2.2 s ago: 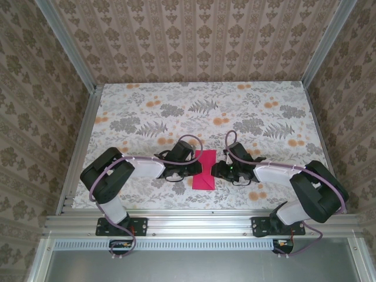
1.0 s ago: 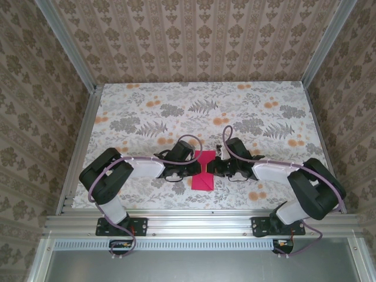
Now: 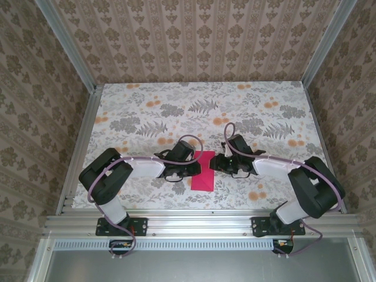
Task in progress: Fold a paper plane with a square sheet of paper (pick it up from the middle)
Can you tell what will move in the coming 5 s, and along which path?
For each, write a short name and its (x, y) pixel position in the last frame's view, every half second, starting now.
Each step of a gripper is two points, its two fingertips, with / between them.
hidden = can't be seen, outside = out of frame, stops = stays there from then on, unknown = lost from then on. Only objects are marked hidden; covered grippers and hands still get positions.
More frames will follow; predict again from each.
red folded paper: (203, 171) (203, 171) (203, 171) (203, 171) (203, 170) (202, 170) (206, 168) (231, 143) (225, 158) (206, 167) (206, 168)
robot's left gripper: (200, 170)/(202, 170) (200, 170)/(202, 170) (200, 170)/(202, 169) (200, 170)/(202, 169) (200, 170)/(202, 169) (200, 170)/(202, 169) (200, 165)/(203, 165) (180, 157)/(185, 156) (151, 167)/(158, 165) (150, 179)/(157, 176) (152, 182)/(161, 179)
robot's right gripper: (210, 165)/(216, 167) (209, 164)/(215, 166) (209, 165)/(214, 166) (209, 169)/(213, 171) (208, 173)/(212, 175) (205, 173)/(208, 174) (209, 176)/(209, 176) (234, 145)/(234, 145) (230, 160)/(231, 160) (200, 174)/(205, 171) (197, 173)/(207, 170)

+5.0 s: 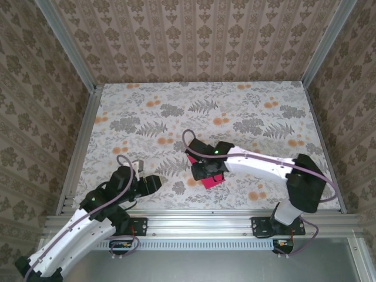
robot's left gripper: (152, 182)/(161, 179) (157, 178)/(167, 175) (167, 179)/(177, 176) (173, 175)/(183, 173) (183, 170)/(193, 167) (187, 170)/(196, 166) (194, 163)/(203, 159) (200, 154)/(208, 150) (199, 159)/(203, 158) (197, 181)/(199, 181) (200, 184)/(202, 184)
robot's right gripper: (197, 173)/(207, 170) (219, 163)/(229, 164) (219, 163)/(228, 165) (212, 166)/(220, 168) (212, 179)/(219, 181) (213, 174)/(221, 176) (213, 172)/(221, 174) (213, 171)/(220, 174) (212, 173)/(218, 175) (219, 177)/(226, 180) (215, 181)/(222, 184)

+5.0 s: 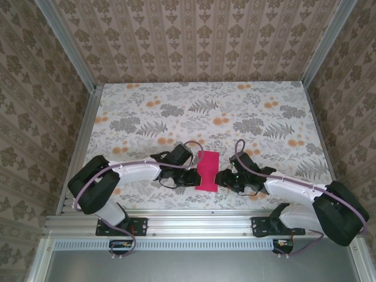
robot's left gripper: (200, 184)/(202, 184) (198, 187)/(200, 186) (197, 187)/(199, 187) (197, 187)/(199, 187) (196, 187)/(198, 187) (194, 181)/(201, 183) (200, 185)/(211, 197) (202, 183)/(213, 200) (205, 183)/(210, 191) (208, 186)/(208, 186) (206, 185)/(206, 185)
robot's right gripper: (215, 181)/(222, 184) (212, 181)/(219, 184) (210, 179)/(216, 182) (209, 178)/(215, 181) (211, 169)/(217, 172) (212, 169)/(213, 170) (212, 170)/(213, 171) (211, 170)/(213, 171) (211, 170)/(213, 171) (212, 170)/(214, 171) (218, 165)/(223, 168)

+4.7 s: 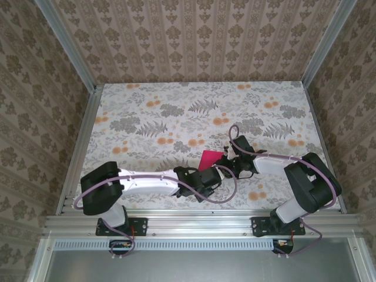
robot's left gripper: (208, 186)/(208, 186) (207, 185)/(207, 185) (206, 183)/(206, 183) (203, 176)/(203, 177) (204, 172)/(204, 172) stops
robot's right gripper: (212, 170)/(215, 172) (218, 159)/(222, 161) (211, 159)/(212, 159) (213, 163)/(214, 163) (213, 163)/(214, 164) (213, 163)/(215, 163) (213, 163)/(215, 163) (213, 162)/(215, 163) (214, 158)/(216, 159) stops

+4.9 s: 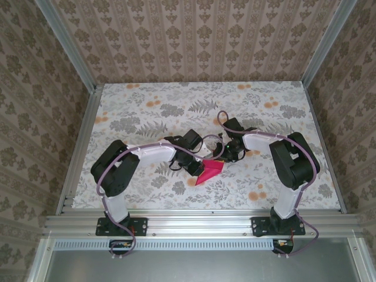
robot's right gripper: (214, 159)/(216, 159) (214, 159)/(216, 159) (216, 153)/(218, 154) (207, 168)/(208, 168) (210, 168)/(212, 169) (214, 154)/(216, 155) stops

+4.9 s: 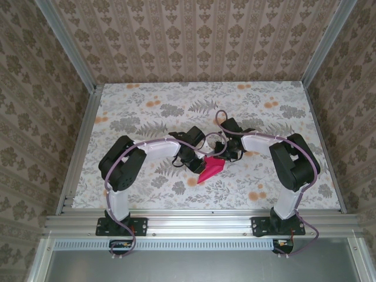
robot's right gripper: (215, 156)/(217, 157) (214, 156)/(216, 156) (214, 156)/(216, 156) (213, 155)/(217, 156) (220, 161)/(221, 162) (209, 168)/(210, 169) (209, 169)/(210, 170) (214, 169)/(215, 169) (218, 165)/(220, 166) (219, 165)/(220, 166) (208, 169)/(209, 169)

